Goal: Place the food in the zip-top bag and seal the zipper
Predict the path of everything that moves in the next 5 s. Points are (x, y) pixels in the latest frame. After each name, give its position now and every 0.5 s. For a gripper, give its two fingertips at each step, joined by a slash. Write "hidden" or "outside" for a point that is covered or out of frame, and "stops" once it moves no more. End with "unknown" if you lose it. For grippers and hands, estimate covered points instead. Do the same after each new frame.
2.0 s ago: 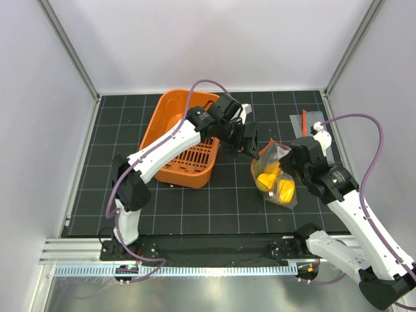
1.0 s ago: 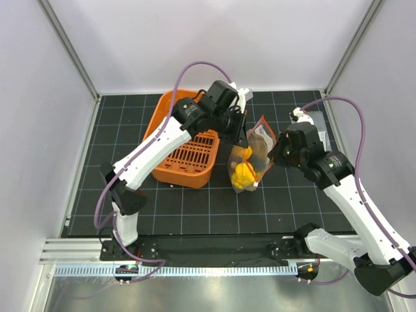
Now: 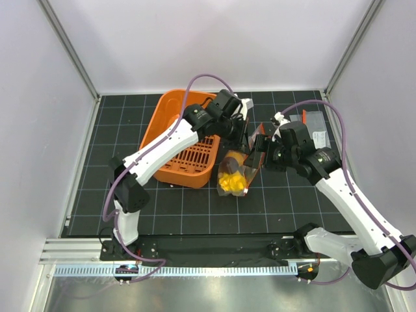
clear zip-top bag with yellow food: (239, 165) (239, 164) (242, 162) (248, 158) (252, 153) (255, 165) (259, 162) (258, 162) (257, 163) (256, 163) (257, 169)
robot's left gripper: (249, 153)/(249, 153) (252, 149)/(252, 149) (242, 146)/(260, 147) (222, 159)/(237, 170) (230, 151)/(243, 168) (242, 153)/(242, 153) (249, 148)/(249, 148) (249, 147)/(249, 147) (248, 150)/(248, 150) (252, 154)/(252, 154) (246, 159)/(253, 171)
robot's right gripper: (245, 163)/(263, 165) (243, 167)/(261, 168) (251, 167)/(252, 167) (258, 140)/(258, 140) (257, 139)/(257, 139) (249, 134)/(259, 145) (249, 142)/(258, 153) (251, 147)/(257, 155) (254, 146)/(256, 149) (261, 145)/(262, 147) (265, 142)/(266, 144)

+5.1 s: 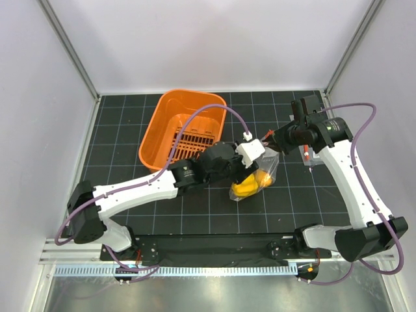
clear zip-top bag with yellow food: (257, 170) (262, 167) (264, 166) (265, 165) (265, 166) (265, 165) (264, 163) (263, 164) (257, 172) (254, 176) (250, 177)
robot's left gripper: (246, 157)/(253, 169) (258, 143)/(266, 155) (268, 147)/(271, 152) (269, 150)/(269, 150) (267, 159)/(267, 159) (257, 151)/(267, 164) (262, 148)/(266, 152) (263, 153)/(263, 153) (261, 157)/(261, 157) (256, 158)/(256, 158) (255, 162)/(255, 162)
robot's right gripper: (265, 142)/(266, 144) (267, 142)/(268, 144) (267, 144)/(269, 146) (269, 145)/(270, 147) (265, 146)/(266, 148) (264, 144)/(265, 146) (264, 143)/(265, 145) (264, 145)/(265, 147) (259, 145)/(261, 147) (262, 143)/(264, 145) (278, 139)/(280, 140)

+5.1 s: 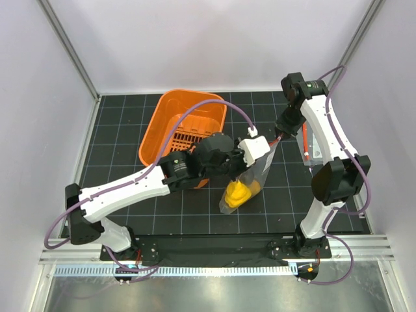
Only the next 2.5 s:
clear zip-top bag with yellow food: (249, 177) (246, 178) (254, 163) stops
robot's left gripper: (253, 162)/(253, 162) (247, 165)/(247, 165) (209, 144)/(230, 164) (176, 138)/(204, 143) (163, 151)/(188, 153) (155, 163)/(177, 162)
robot's right gripper: (280, 139)/(282, 140) (283, 140)/(285, 141) (270, 115)/(291, 130) (282, 117)/(303, 131) (294, 135)/(315, 150) (304, 158)/(326, 174)

